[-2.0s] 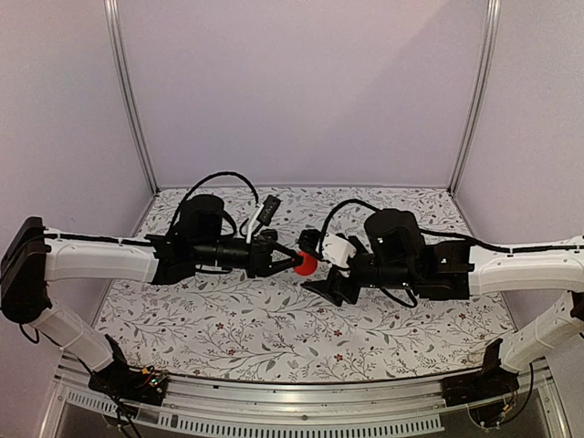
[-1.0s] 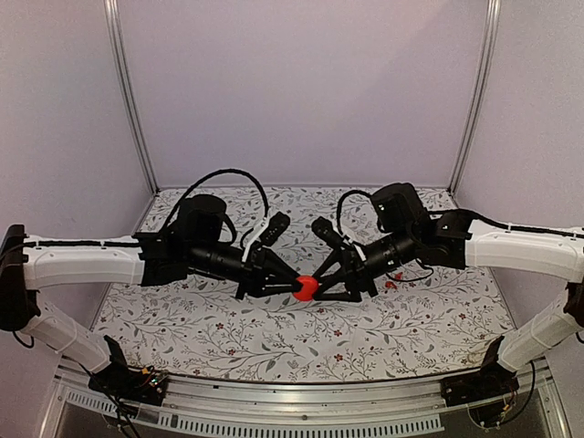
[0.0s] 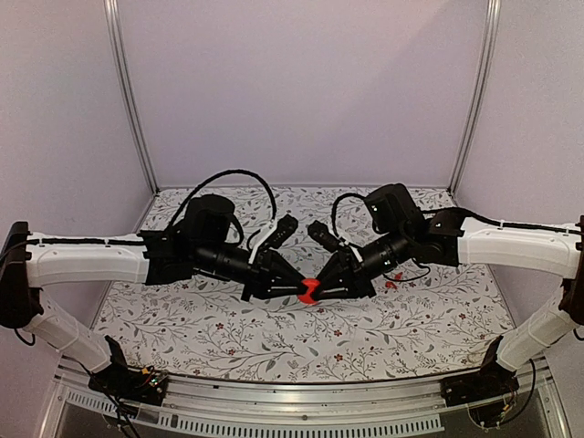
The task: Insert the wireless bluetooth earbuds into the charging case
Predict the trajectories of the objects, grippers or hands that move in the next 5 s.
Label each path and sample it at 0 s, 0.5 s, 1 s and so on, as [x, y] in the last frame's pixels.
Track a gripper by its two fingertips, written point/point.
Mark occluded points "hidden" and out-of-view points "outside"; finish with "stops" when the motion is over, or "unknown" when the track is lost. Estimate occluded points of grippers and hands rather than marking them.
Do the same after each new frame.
red charging case: [309, 291] [307, 291] [305, 284] [304, 280] [303, 277] [304, 268] [305, 226] [295, 216] [289, 215] stops
robot's left gripper: [305, 283]/[305, 288] [278, 245]/[283, 256] [277, 245]/[284, 278] [292, 250]/[302, 282] [284, 240]/[297, 269] [256, 227]/[272, 252] [260, 232]/[265, 258] [279, 225]/[281, 241] [286, 228]/[286, 241] [287, 226]/[287, 235] [287, 226]/[287, 232]
robot's right gripper: [312, 296]/[312, 291] [311, 297]/[310, 292] [308, 286]/[308, 281] [307, 283]/[306, 277] [306, 284]/[305, 278] [311, 279]/[310, 274] [309, 231]/[308, 226] [297, 226]/[296, 220] [291, 224]/[291, 219] stops

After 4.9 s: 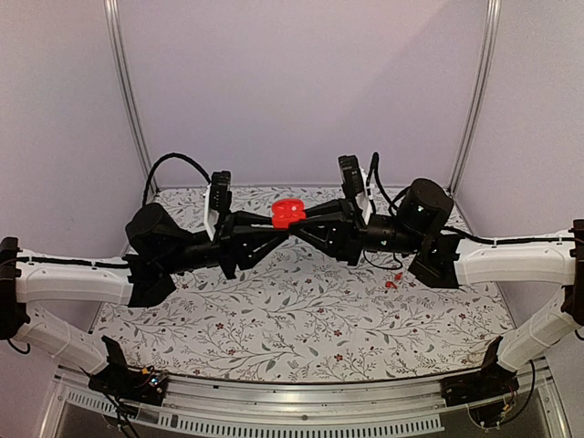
red charging case: [288, 215] [289, 217] [292, 231] [294, 246] [296, 255] [297, 257] [297, 259] [297, 257] [297, 251] [294, 254] [293, 258]
robot's left gripper: [287, 225]/[287, 232] [288, 228]/[288, 234] [287, 237]/[287, 243] [289, 260]/[289, 266] [292, 266]/[292, 272] [293, 268]/[293, 274] [293, 269]/[293, 275] [291, 257]/[290, 274] [291, 256]/[290, 278] [295, 265]/[294, 280] [295, 263]/[294, 279]
robot's right gripper: [290, 226]/[290, 220] [291, 228]/[291, 222] [301, 233]/[302, 218] [303, 241]/[303, 229] [299, 251]/[298, 242] [297, 252]/[296, 247] [295, 253]/[295, 249] [295, 249]/[295, 246] [294, 240]/[295, 234] [291, 243]/[291, 237] [290, 249]/[290, 243]

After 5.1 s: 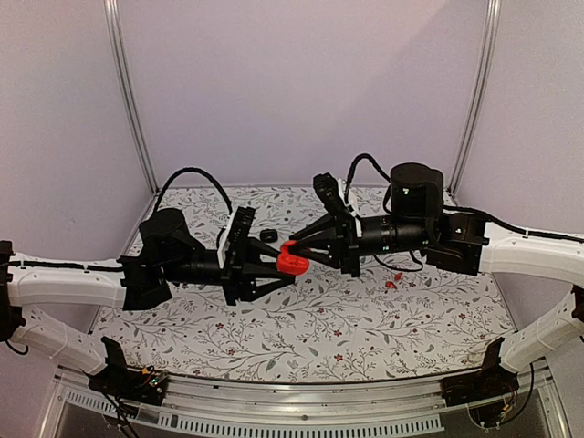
robot's right gripper: [290, 249]/[290, 243] [288, 249]/[289, 243] [288, 248]/[289, 243] [289, 247]/[290, 242] [294, 250]/[295, 235] [333, 239]/[336, 215] [375, 247]/[390, 240] [378, 275]/[392, 269] [380, 283]/[393, 277] [384, 285]/[394, 279] [387, 284]/[393, 280]

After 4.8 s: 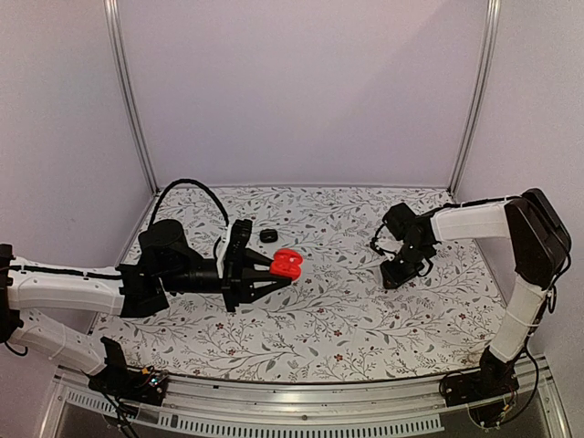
red charging case: [286, 265] [286, 265] [285, 270] [279, 263] [275, 260] [275, 252] [276, 244] stops
red earbud: hidden [389, 282] [373, 274] [352, 237] [331, 219] [306, 228] [281, 237] [275, 238] [271, 239] stops
robot's left gripper: [289, 271]/[290, 278] [289, 271]/[290, 279] [288, 275]/[288, 283] [284, 272]/[285, 279] [278, 265]/[279, 273] [276, 261]/[278, 270] [282, 250]/[284, 258] [284, 248]/[286, 256] stops
robot's right gripper: [386, 286]/[395, 281] [382, 281]/[385, 279] [365, 272]/[368, 270] [351, 214]/[353, 213] [329, 217]/[329, 213] [301, 248]/[301, 241] [277, 239]/[279, 233] [271, 235]/[273, 230] [268, 237]/[270, 232] [266, 240]/[269, 233] [264, 244]/[271, 229]

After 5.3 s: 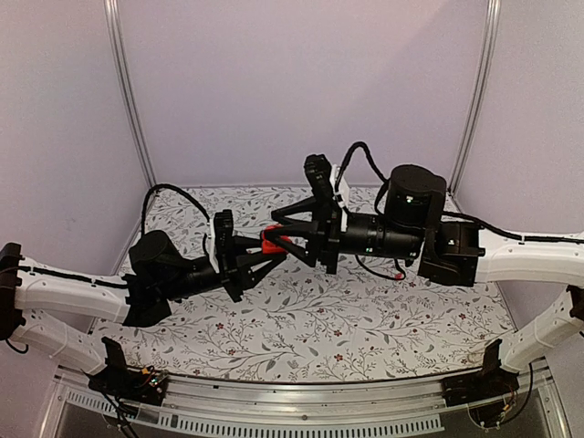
red charging case: [276, 240] [276, 241] [273, 243] [270, 243] [268, 243] stops
red earbud: [270, 243] [270, 245] [268, 246] [265, 246] [263, 246] stops
red earbud: [398, 276] [398, 276] [398, 276] hidden hidden [382, 270] [382, 270] [382, 270] [371, 269] [362, 267] [361, 264]
robot's left gripper: [282, 246]/[285, 254] [282, 248]/[284, 255] [278, 250]/[280, 258] [276, 249]/[279, 257] [274, 250]/[277, 258] [271, 248]/[274, 256] stops
robot's right gripper: [265, 234]/[271, 217] [335, 189]/[345, 178] [391, 261]/[403, 261] [388, 277]/[402, 277] [379, 272]/[392, 272] [371, 251]/[381, 249] [380, 261]/[393, 260] [376, 272]/[389, 271] [363, 273]/[373, 272] [345, 259]/[353, 258] [357, 248]/[367, 245]

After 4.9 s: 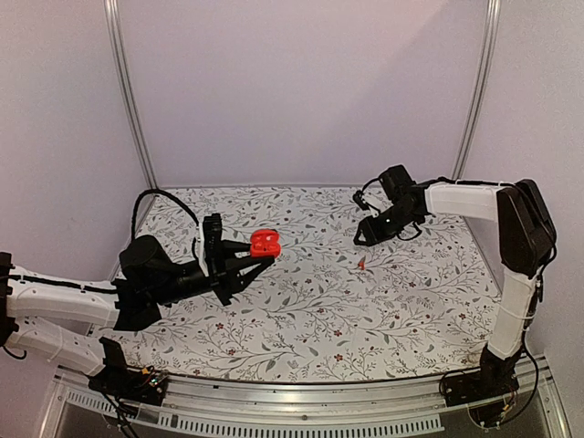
red charging case: [265, 244] [263, 244] [261, 245] [261, 246] [259, 251] [259, 255] [268, 254] [272, 262] [276, 260] [275, 253] [274, 249]
red earbud: [259, 246] [258, 247] [256, 248] [255, 249] [254, 253] [254, 258] [262, 256] [265, 263] [269, 261] [268, 255] [267, 250]
red earbud: [361, 264] [361, 264] [360, 266] hidden hidden [339, 212] [327, 198] [299, 236] [282, 251] [277, 245] [275, 240]
robot's left gripper: [269, 249]/[272, 257] [268, 250]/[270, 257] [266, 250]/[268, 258] [265, 251]/[268, 258] [263, 257]/[265, 263] [264, 262]/[266, 268] [274, 259]/[275, 266] [278, 268]/[277, 277] [285, 268]/[283, 276] [283, 260]/[282, 268] [282, 254]/[281, 261]
robot's right gripper: [355, 243]/[365, 239] [356, 265]/[365, 261] [353, 269]/[359, 265] [348, 273]/[351, 271] [347, 262]/[350, 260] [339, 202]/[341, 199] [323, 197]/[324, 192] [297, 243]/[296, 236] [279, 251]/[279, 244] [273, 244]/[274, 237] [273, 242]/[274, 235]

